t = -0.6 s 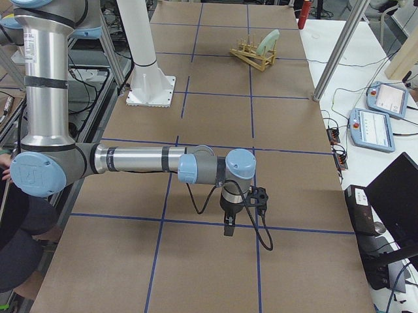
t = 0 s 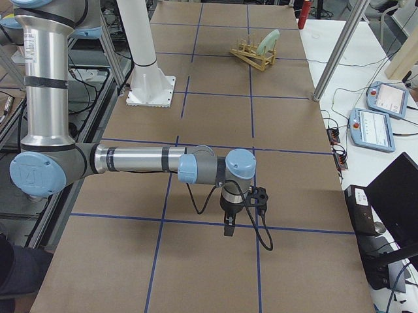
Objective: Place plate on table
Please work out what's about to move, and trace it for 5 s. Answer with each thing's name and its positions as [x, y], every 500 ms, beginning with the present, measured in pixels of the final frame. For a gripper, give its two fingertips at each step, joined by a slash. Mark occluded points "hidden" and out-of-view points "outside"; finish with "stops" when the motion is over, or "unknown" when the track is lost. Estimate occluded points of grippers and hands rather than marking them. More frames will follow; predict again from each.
right gripper: outside outside outside [263, 22]/[269, 20] [267, 27]/[275, 22] [269, 30]/[275, 27] [271, 33]/[276, 31] [272, 33]/[275, 32] [272, 33]/[275, 32] [270, 31]/[272, 30] [269, 26]/[271, 25]

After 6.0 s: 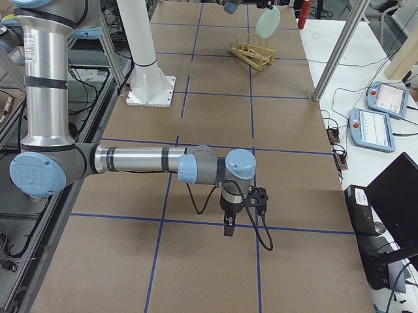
pale green plate: [268, 22] [258, 22] [249, 23] [236, 39] [223, 61] [221, 70] [221, 73] stops
right gripper: [270, 9]/[272, 8] [261, 11]/[263, 11] [252, 14]/[254, 14] [236, 36]/[238, 37] [219, 64]/[220, 66] [216, 72]/[216, 74] [226, 57]/[227, 59] [242, 34]/[243, 36] [255, 14]/[255, 16] outside outside

